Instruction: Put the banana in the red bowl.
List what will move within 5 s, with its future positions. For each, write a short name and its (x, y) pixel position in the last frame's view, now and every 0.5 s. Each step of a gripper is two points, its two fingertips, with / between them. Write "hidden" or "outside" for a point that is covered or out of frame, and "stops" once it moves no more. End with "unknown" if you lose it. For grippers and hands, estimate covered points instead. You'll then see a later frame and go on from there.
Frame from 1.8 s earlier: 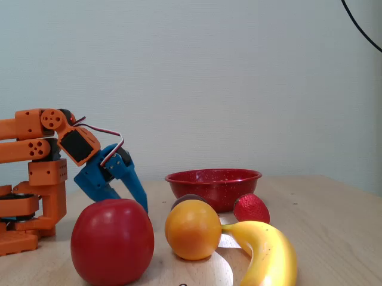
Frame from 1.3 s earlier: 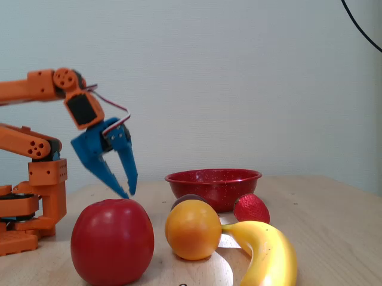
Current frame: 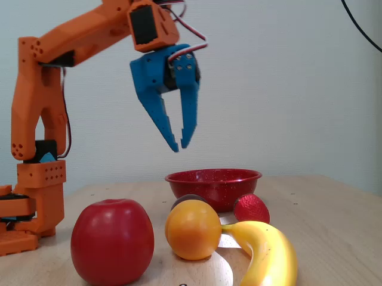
yellow banana: (266, 255) (266, 255) (266, 255) (266, 255) (266, 255) (266, 255) (266, 255) (262, 255) (253, 256) (248, 257) (256, 183)
round orange fruit: (193, 230) (193, 230) (193, 230) (193, 230) (193, 230) (193, 230) (193, 230) (192, 230) (192, 231) (175, 233) (176, 233)
red apple: (112, 242) (112, 242) (112, 242) (112, 242) (112, 242) (112, 242) (112, 242) (112, 242) (112, 242) (104, 245) (104, 245)
blue gripper: (177, 151)/(183, 148) (203, 187)/(262, 172) (229, 231)/(325, 187) (228, 258)/(338, 206) (234, 275)/(344, 218) (236, 280)/(347, 221) (235, 281)/(340, 230) (233, 280)/(320, 251) (231, 279)/(294, 270) (233, 280)/(281, 274) (245, 195)/(293, 191)

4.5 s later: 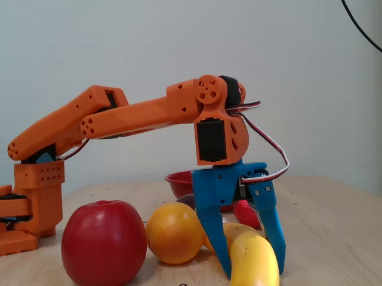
yellow banana: (248, 257) (256, 183) (228, 101) (208, 99) (194, 120) (197, 149) (226, 171) (224, 171) stops
blue gripper: (233, 280)/(281, 274) (245, 195)/(293, 191) (228, 120)/(266, 102) (210, 116)/(239, 97) (195, 133)/(218, 117) (191, 161)/(216, 144) (192, 171)/(222, 150) (192, 146)/(203, 141) (177, 157)/(184, 152) (161, 167)/(165, 162) (162, 200)/(166, 194)

